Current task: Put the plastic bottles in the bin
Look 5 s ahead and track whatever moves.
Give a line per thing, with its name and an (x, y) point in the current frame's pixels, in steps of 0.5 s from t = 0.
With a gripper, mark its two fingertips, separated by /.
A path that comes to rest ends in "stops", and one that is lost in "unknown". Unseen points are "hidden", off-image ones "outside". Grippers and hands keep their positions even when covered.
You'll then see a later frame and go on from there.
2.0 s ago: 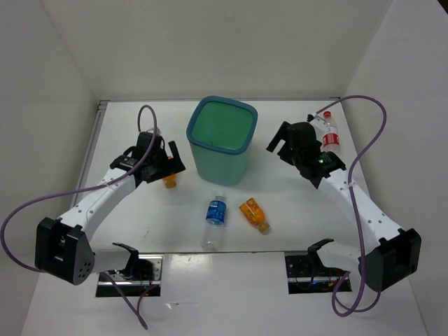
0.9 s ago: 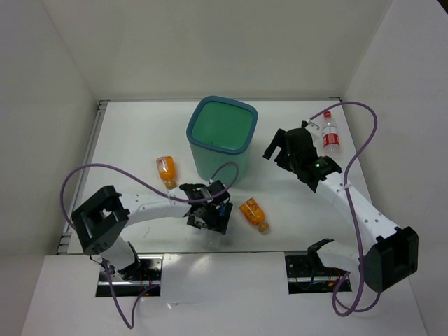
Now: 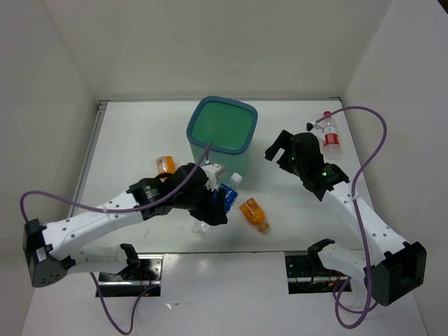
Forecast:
clear bottle with blue label: (218, 204) (223, 172) (221, 127) (225, 154) (235, 143) (237, 143) (239, 143) (239, 142) (240, 138) (246, 132) hidden
small orange bottle: (255, 216) (255, 215) (254, 215) (252, 220) (251, 228) (251, 232) (253, 223) (254, 215) (255, 220) (255, 221) (234, 166)
green bin with blue rim: (222, 141) (222, 141) (222, 141) (222, 141) (222, 141) (222, 141) (222, 140) (222, 139) (224, 134) (229, 131) (230, 131)
robot's left gripper: (213, 213)/(227, 221) (224, 168)/(238, 181) (212, 109)/(231, 113) (216, 113)/(239, 119) (205, 103)/(230, 108) (173, 150)/(197, 149) (173, 163)/(196, 163) (167, 164)/(190, 163) (164, 167)/(188, 165) (161, 167)/(185, 164) (157, 165)/(181, 158)
robot's right gripper: (267, 151)/(288, 162) (242, 172)/(263, 177) (232, 195)/(254, 197) (238, 206)/(261, 209) (234, 215)/(256, 216) (225, 218)/(247, 210) (233, 223)/(254, 208) (235, 221)/(254, 205) (243, 220)/(257, 208) (243, 218)/(258, 208) (211, 190)/(225, 177)

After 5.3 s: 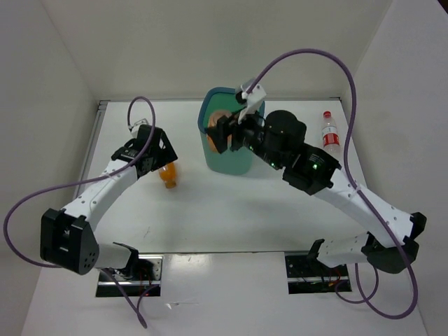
small orange bottle: (221, 130) (227, 116) (229, 130) (218, 133) (217, 132) (219, 133) (220, 136) (226, 137) stops
small orange bottle: (167, 172) (167, 172) (167, 172) (165, 150) (192, 70) (231, 96) (228, 126) (233, 132) stops
clear bottle with red label and cap: (330, 135) (330, 135) (330, 135) (330, 135) hidden (330, 135) (330, 135) (333, 135) (330, 134) (299, 84) (264, 65)
robot's left gripper: (151, 167)/(172, 157) (157, 169)/(177, 160) (161, 177)/(176, 171) (158, 155)/(173, 148) (188, 68)/(207, 66) (230, 92)/(248, 95) (212, 100)/(237, 103) (196, 106)/(221, 107) (160, 153)/(182, 145) (153, 153)/(174, 143) (154, 156)/(175, 146)
robot's right gripper: (205, 128)/(224, 115) (231, 81)/(252, 79) (223, 89)/(250, 88) (242, 78)/(270, 79) (305, 81)/(330, 92) (348, 100)/(371, 114) (347, 111)/(368, 123) (332, 123)/(353, 131) (322, 135)/(335, 139) (306, 94)/(321, 96) (220, 74)/(235, 65)

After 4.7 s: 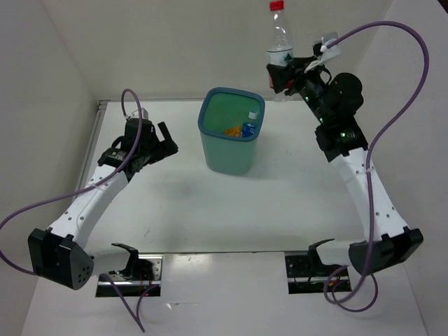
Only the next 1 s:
clear bottle with red label and cap: (280, 52) (258, 82) (243, 123)
robot's right gripper: (268, 65)/(285, 59) (210, 101)/(223, 94) (228, 89)/(253, 83)

